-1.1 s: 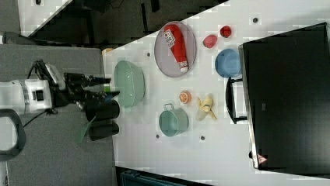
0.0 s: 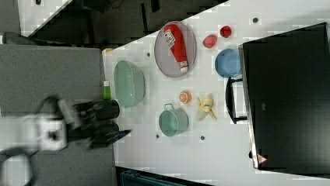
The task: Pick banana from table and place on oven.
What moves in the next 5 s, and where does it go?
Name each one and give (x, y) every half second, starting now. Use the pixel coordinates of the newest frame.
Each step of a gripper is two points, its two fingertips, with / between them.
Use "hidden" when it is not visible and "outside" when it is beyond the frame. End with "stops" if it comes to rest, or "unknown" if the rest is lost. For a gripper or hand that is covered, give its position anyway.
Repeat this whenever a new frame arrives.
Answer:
peeled yellow toy banana: (206, 108) (206, 108) (206, 108) (204, 106) (202, 105) (201, 100) (204, 89) stops
black robot gripper: (117, 110)/(130, 131) (147, 102)/(160, 121) (176, 95)/(188, 111) (182, 99)/(192, 110) (189, 103)/(196, 110) (190, 105)/(195, 109) (168, 101)/(171, 107) (132, 100)/(136, 107) (160, 105)/(165, 113) (224, 113)/(231, 121) (259, 117)/(268, 124)

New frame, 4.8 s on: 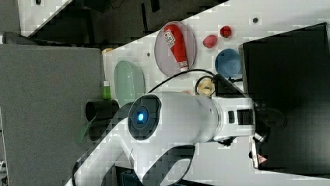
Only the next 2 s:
black robot gripper: (262, 118)/(270, 126) (254, 115)/(265, 120) (240, 112)/(253, 116) (151, 107)/(166, 128) (105, 104)/(121, 135)

